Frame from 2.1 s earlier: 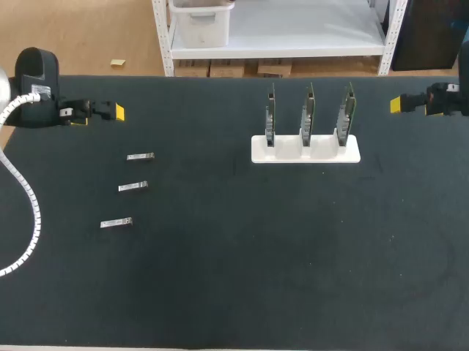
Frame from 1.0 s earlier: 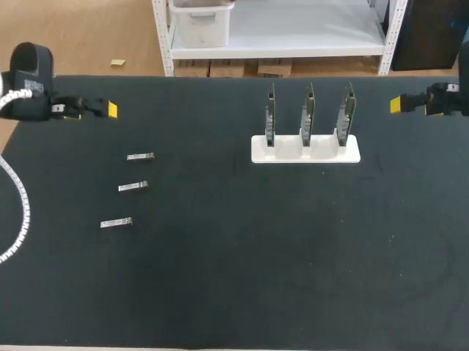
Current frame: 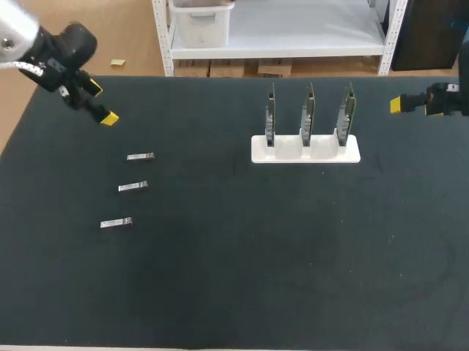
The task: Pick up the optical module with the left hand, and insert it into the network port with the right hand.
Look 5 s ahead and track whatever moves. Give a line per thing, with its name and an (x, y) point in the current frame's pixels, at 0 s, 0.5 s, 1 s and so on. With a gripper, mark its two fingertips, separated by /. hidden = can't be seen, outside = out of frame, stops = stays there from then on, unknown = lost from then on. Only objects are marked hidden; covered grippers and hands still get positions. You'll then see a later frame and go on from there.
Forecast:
silver optical module: (141, 156) (141, 156) (141, 156) (141, 156) (141, 156) (141, 156) (141, 155) (138, 134) (133, 83) (138, 30) (169, 20)
robot's left gripper: (98, 94)/(113, 120) (113, 110)/(118, 140) (125, 124)/(126, 155) (127, 135)/(128, 165) (131, 141)/(131, 170) (132, 146)/(132, 175) (133, 154)/(134, 168) (135, 153)/(135, 157) (128, 98)/(130, 101) (128, 38)/(132, 39) (164, 31)/(167, 34)

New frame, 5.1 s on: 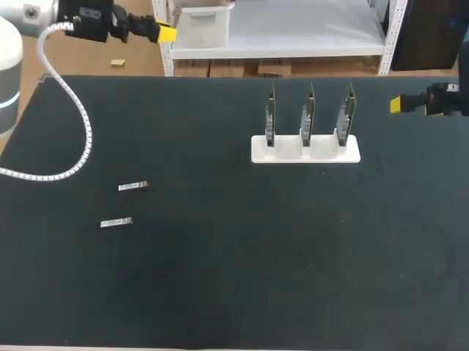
silver optical module: (176, 20) (206, 27) (239, 39) (264, 45) (273, 51) (276, 59) (276, 65) (277, 70) stops
robot's left gripper: (172, 33)/(174, 35) (206, 37)/(206, 41) (243, 50)/(242, 53) (263, 55)/(263, 58) (275, 63)/(276, 66) (275, 70)/(275, 73) (276, 75)/(276, 78) (277, 81)/(277, 84) stops

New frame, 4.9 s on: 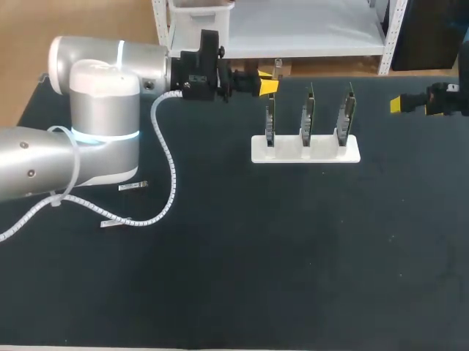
robot's right gripper: (394, 109)/(426, 111) (386, 88)/(416, 76) (347, 70)/(366, 46) (320, 75)/(325, 49) (304, 77)/(300, 55) (291, 70)/(287, 48) (285, 75)/(283, 54) (278, 75)/(274, 53) (277, 76)/(273, 56) (276, 72)/(274, 59) (277, 68)/(276, 65)

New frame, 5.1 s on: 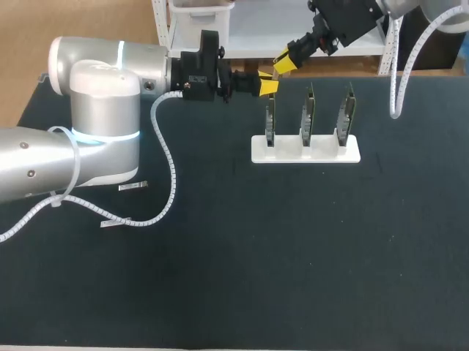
robot's left gripper: (275, 82)/(276, 85) (273, 76)/(278, 92) (264, 81)/(270, 103) (260, 91)/(266, 114) (258, 95)/(262, 119) (258, 98)/(261, 121) (259, 97)/(261, 121) stops

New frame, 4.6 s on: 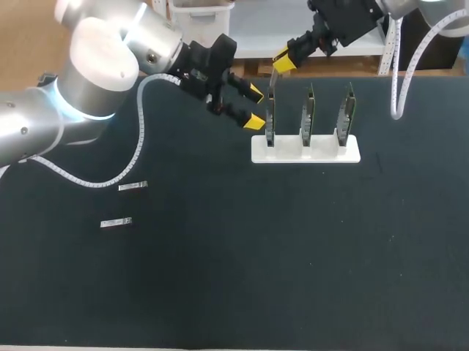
silver optical module: (274, 74) (273, 76) (272, 78) (271, 79) (272, 81) stops
robot's right gripper: (277, 67)/(277, 63) (275, 66)/(275, 63) (274, 71)/(274, 67) (272, 72)/(271, 67) (273, 75)/(273, 70) stops

